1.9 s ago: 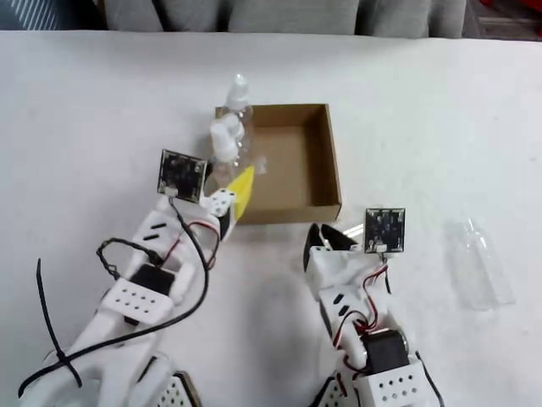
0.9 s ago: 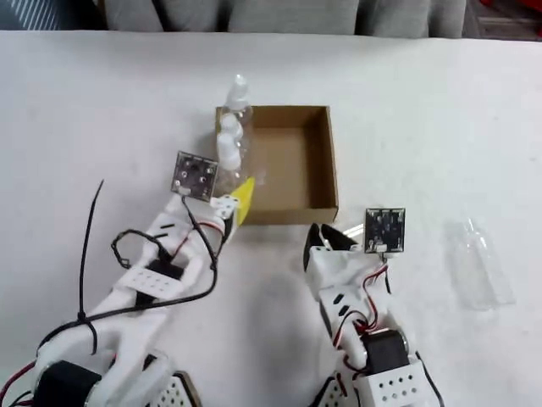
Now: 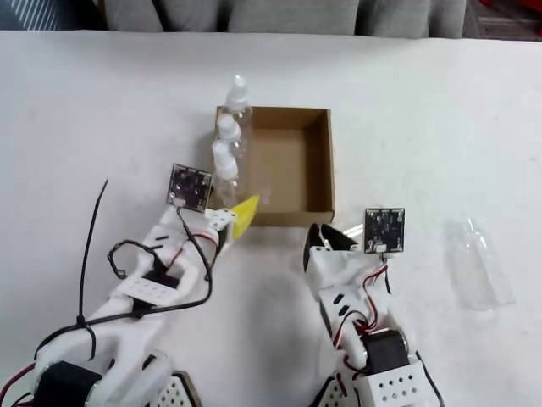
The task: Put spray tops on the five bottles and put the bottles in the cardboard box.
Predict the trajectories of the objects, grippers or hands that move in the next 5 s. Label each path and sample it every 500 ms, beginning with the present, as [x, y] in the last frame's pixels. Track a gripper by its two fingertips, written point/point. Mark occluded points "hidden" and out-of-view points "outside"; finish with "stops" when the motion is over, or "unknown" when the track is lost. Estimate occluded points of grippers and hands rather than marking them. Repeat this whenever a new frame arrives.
left gripper: [211, 182]/[259, 195] [211, 180]/[258, 193] [210, 177]/[257, 191] [205, 191]/[244, 202] [196, 216]/[223, 223] [194, 245]/[206, 249] [196, 262]/[205, 266] stops
right gripper: [314, 223]/[323, 224] [314, 223]/[323, 224] [314, 223]/[323, 224] [320, 222]/[330, 223] [331, 221]/[341, 222] [346, 224]/[357, 225] [351, 233]/[363, 233] [368, 254]/[385, 254] [373, 259]/[389, 259] [373, 259]/[388, 259] [334, 260]/[349, 258]

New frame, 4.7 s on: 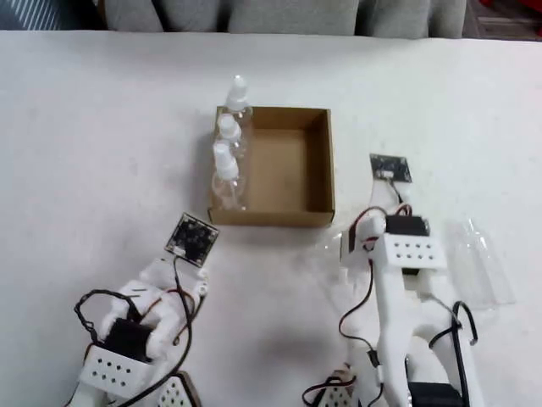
clear plastic bottle: [349, 235] [349, 235] [349, 235] [349, 235] [349, 235] hidden hidden [440, 261] [438, 262] [428, 263] [422, 263]
white spray top with tube: hidden [292, 290] [278, 290] [280, 293] stops
left gripper: [196, 265]/[205, 269] [196, 265]/[205, 269] [196, 265]/[205, 269] [196, 265]/[205, 269] [196, 265]/[205, 269] [196, 265]/[205, 269] [196, 265]/[205, 269] [196, 265]/[205, 269] [196, 257]/[204, 261] [206, 242]/[213, 245] [236, 245]/[245, 248]
right gripper: [373, 259]/[388, 259] [309, 262]/[323, 258] [275, 268]/[290, 262] [329, 248]/[343, 237] [362, 248]/[362, 222] [381, 246]/[391, 227] [401, 244]/[420, 231] [423, 247]/[448, 240] [436, 250]/[461, 245] [419, 262]/[444, 258] [406, 270]/[431, 268]

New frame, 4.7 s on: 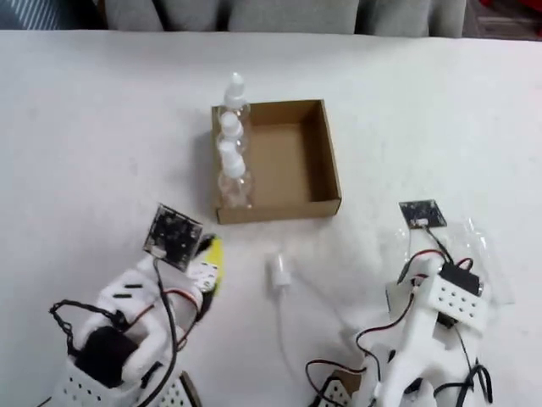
white spray top with tube: [283, 291] [283, 291] [283, 291] [283, 291] [279, 292] [276, 293] [277, 293] [270, 293] [246, 282] [222, 268] [214, 263]
left gripper: [213, 235]/[220, 237] [252, 253]/[261, 255] [267, 267]/[283, 269] [266, 270]/[293, 272] [264, 266]/[299, 268] [265, 261]/[302, 263] [267, 259]/[302, 260] [265, 260]/[288, 260] [243, 250]/[259, 250] [217, 235]/[233, 236] [207, 229]/[224, 230]
right gripper: [406, 270]/[432, 267] [405, 271]/[430, 268] [405, 271]/[430, 269] [405, 271]/[430, 269] [405, 271]/[430, 269] [405, 271]/[430, 269] [405, 271]/[430, 269] [405, 271]/[430, 269] [416, 268]/[442, 265] [430, 258]/[458, 252] [427, 249]/[460, 237]

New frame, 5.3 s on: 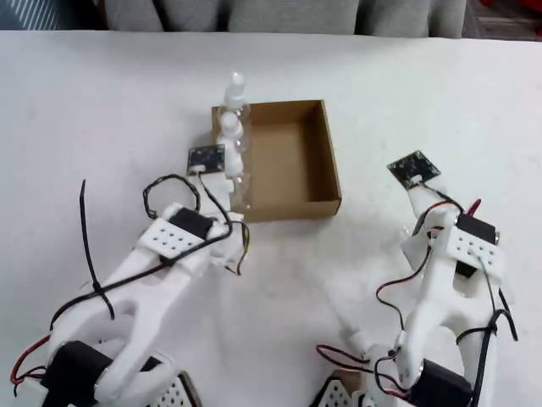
clear plastic bottle: [422, 263] [422, 263] [422, 263] [422, 263] hidden hidden hidden [424, 188] [351, 193] [279, 208] [265, 226]
white spray top with tube: [214, 263] [214, 263] [214, 263] [214, 263] [214, 263] [214, 263] [212, 261] [216, 223] [167, 142] [102, 64] [195, 102]
left gripper: [207, 229]/[224, 230] [207, 229]/[224, 230] [207, 229]/[224, 230] [207, 229]/[224, 230] [207, 229]/[224, 230] [207, 229]/[224, 230] [206, 228]/[223, 229] [208, 201]/[232, 211] [150, 126]/[189, 130] [74, 47]/[131, 45] [176, 81]/[221, 88]
right gripper: [415, 250]/[451, 235] [409, 262]/[445, 243] [407, 264]/[444, 246] [405, 263]/[441, 247] [405, 262]/[439, 248] [423, 250]/[458, 239] [435, 229]/[474, 225] [410, 180]/[454, 179] [327, 183]/[373, 173] [255, 205]/[296, 181] [241, 229]/[278, 202]

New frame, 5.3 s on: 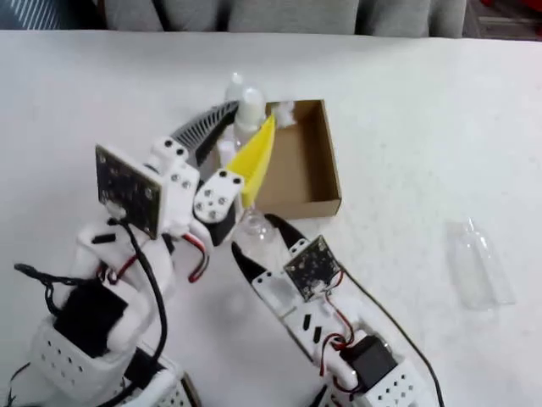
clear plastic bottle: [257, 237] [260, 236] [262, 235] [265, 233] [279, 226] [290, 218] [288, 217] [286, 217] [282, 217] [283, 207] [298, 179]
white spray top with tube: [250, 124] [261, 152] [273, 181] [270, 191] [282, 195] [299, 188] [303, 187] [306, 185] [309, 192] [316, 193] [326, 164]
left gripper: [238, 101]/[274, 114] [252, 132]/[285, 148] [267, 164]/[295, 181] [263, 176]/[298, 200] [250, 190]/[284, 215] [240, 207]/[249, 214] [256, 224]/[267, 237] [273, 242]/[285, 260] [279, 247]/[290, 266] [275, 252]/[283, 263] [233, 252]/[245, 260]
right gripper: [233, 242]/[268, 214] [235, 241]/[271, 212] [238, 239]/[275, 211] [242, 236]/[279, 209] [256, 224]/[295, 201] [268, 212]/[310, 193] [268, 209]/[311, 193] [267, 206]/[312, 193] [268, 207]/[315, 197] [274, 198]/[324, 191] [287, 165]/[335, 161]

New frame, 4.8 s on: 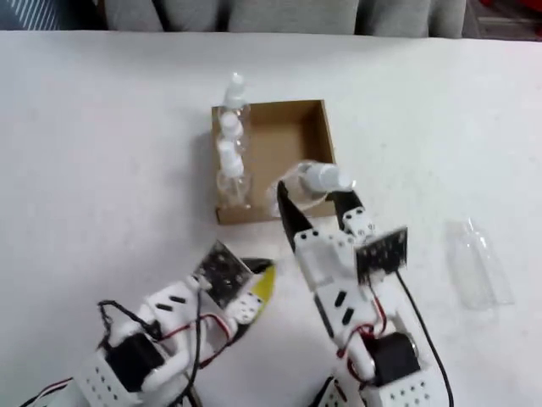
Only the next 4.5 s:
clear plastic bottle: [291, 192] [308, 160] [313, 140] [311, 127] [309, 117] [307, 115] stops
white spray top with tube: [322, 181] [332, 138] [331, 113] [325, 99] [318, 88] [314, 87] [311, 86] [311, 86] [311, 86] hidden
left gripper: [271, 260]/[275, 265] [175, 239]/[198, 251] [135, 229]/[163, 242] [133, 226]/[156, 235] [130, 224]/[150, 229] stops
right gripper: [280, 180]/[330, 174] [297, 144]/[341, 141] [300, 123]/[341, 120] [296, 112]/[334, 109] [292, 103]/[328, 100] [290, 101]/[326, 98] [288, 100]/[324, 96] [288, 103]/[324, 98] [287, 104]/[325, 99] [286, 109]/[328, 101]

